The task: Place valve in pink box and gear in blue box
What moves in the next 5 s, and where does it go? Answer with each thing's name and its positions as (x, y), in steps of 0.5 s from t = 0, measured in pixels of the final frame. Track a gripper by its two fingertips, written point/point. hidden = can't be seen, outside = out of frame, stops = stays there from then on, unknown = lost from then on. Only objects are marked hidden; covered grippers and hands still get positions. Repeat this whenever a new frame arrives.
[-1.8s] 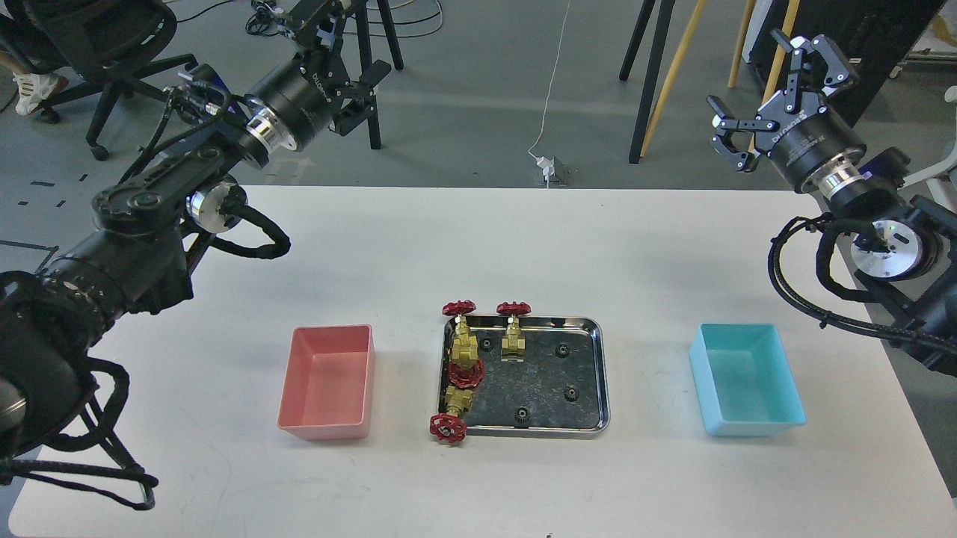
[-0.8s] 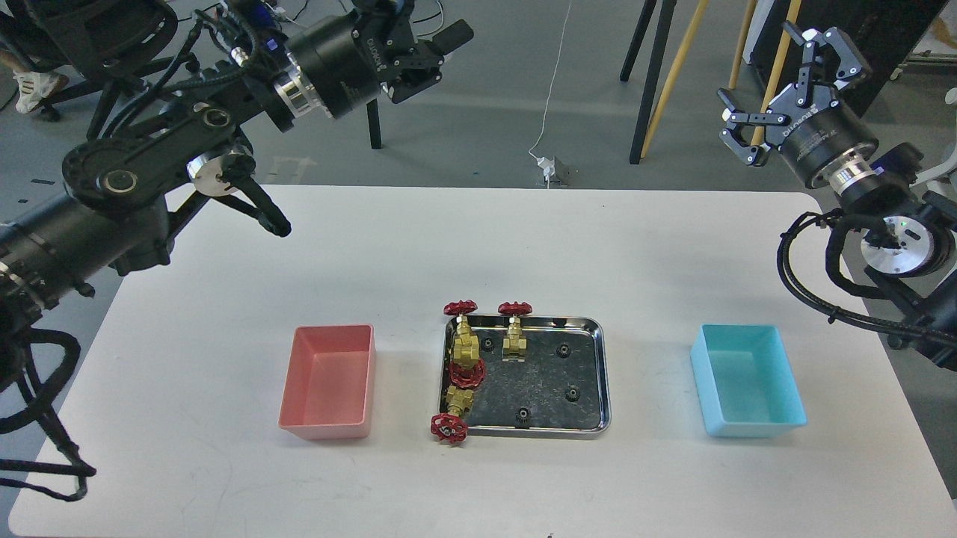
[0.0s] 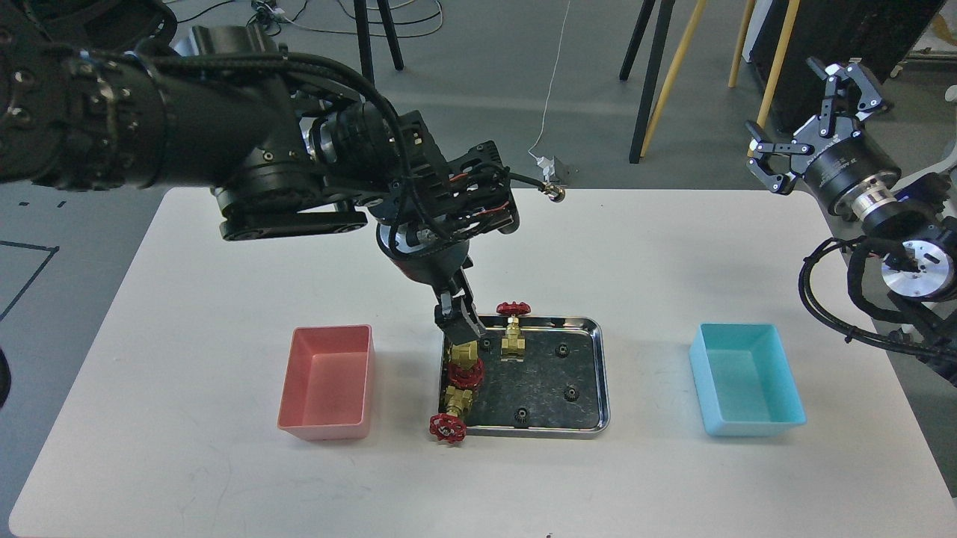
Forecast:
robot's left gripper: (461, 332)/(446, 273) (437, 330)/(421, 272) (430, 359)/(416, 301) (423, 363)/(407, 306) (424, 374)/(410, 321) (430, 391)/(415, 339) (434, 380)/(418, 331) (445, 382)/(428, 334) (460, 381)/(447, 341) (459, 379)/(448, 347) (456, 370)/(446, 345)
robot's right gripper: (806, 63)/(748, 120) (817, 76)/(761, 133) (819, 72)/(763, 129) (818, 91)/(766, 147) (843, 79)/(788, 137) (873, 78)/(817, 137) (859, 23)/(810, 91) (854, 39)/(807, 105) (854, 55)/(808, 119) stops

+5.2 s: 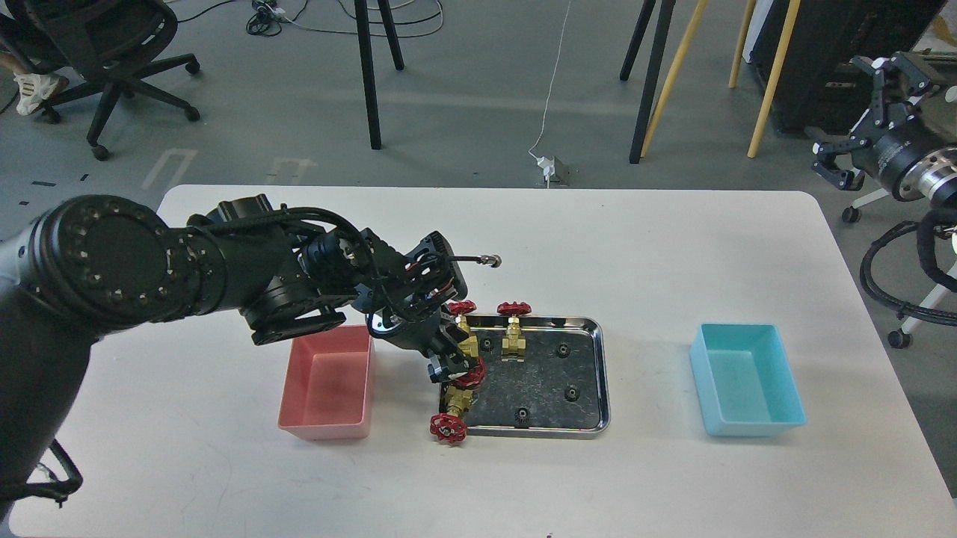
brass valve with red handwheel: (467, 371) (456, 364) (443, 356) (402, 289) (333, 327) (318, 373) (330, 377) stops
robot's left gripper: (454, 367)/(448, 350) (449, 363)/(448, 360) (425, 353)/(424, 350) (393, 290)/(391, 287) (305, 331)/(303, 328) (291, 370)/(274, 347) (327, 314)/(298, 282) (384, 85)/(362, 120) (428, 17)/(430, 83) (406, 25)/(415, 90) (417, 37)/(425, 101)
robot's right gripper: (854, 63)/(809, 127) (856, 72)/(811, 135) (853, 78)/(809, 140) (854, 82)/(809, 143) (857, 77)/(810, 138) (856, 77)/(809, 138) (778, 41)/(744, 108) (588, 110)/(627, 147) (544, 253)/(596, 244) (567, 373)/(607, 332) (557, 390)/(590, 348)

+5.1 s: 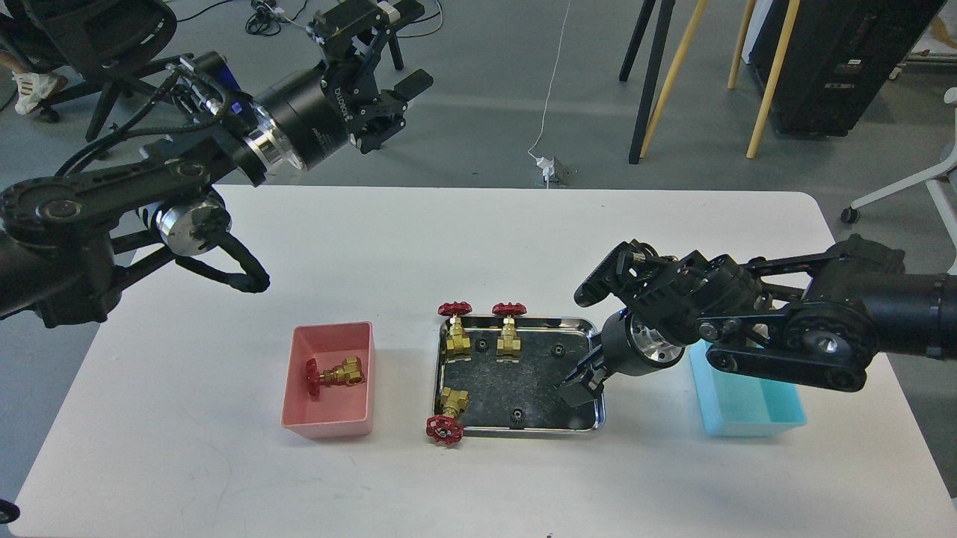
small black gear: hidden hidden hidden hidden hidden hidden hidden (556, 417) (561, 385) (680, 307) (816, 353)
robot's left gripper: (416, 38)/(424, 102) (414, 46)/(422, 109) (414, 47)/(422, 110) (413, 54)/(421, 117) (410, 58)/(418, 120) (408, 60)/(416, 122) (408, 64)/(416, 126) (408, 65)/(416, 126) (410, 66)/(418, 128) (429, 73)/(436, 134) (448, 79)/(454, 140)
robot's right gripper: (555, 387)/(588, 347) (543, 386)/(566, 361) (540, 394)/(563, 368) (538, 396)/(561, 371) (536, 397)/(557, 373) (548, 404)/(569, 379) (552, 398)/(564, 384) (555, 395)/(560, 388) (537, 351)/(541, 346) (681, 292)/(687, 288) (803, 332)/(811, 328)

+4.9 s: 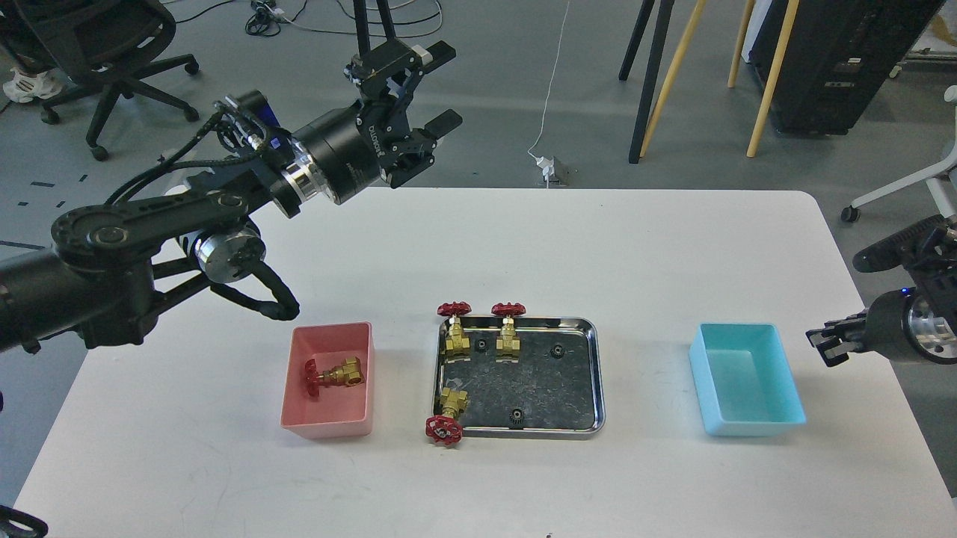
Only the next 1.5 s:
small black gear: (825, 351) (775, 362) (723, 401) (719, 403)
robot's left gripper: (448, 79)/(453, 140) (446, 80)/(451, 141) (446, 86)/(451, 146) (417, 68)/(429, 131)
robot's right gripper: (810, 335)/(818, 331) (751, 353)/(772, 340) (727, 321)/(781, 297) (704, 139)/(718, 198)

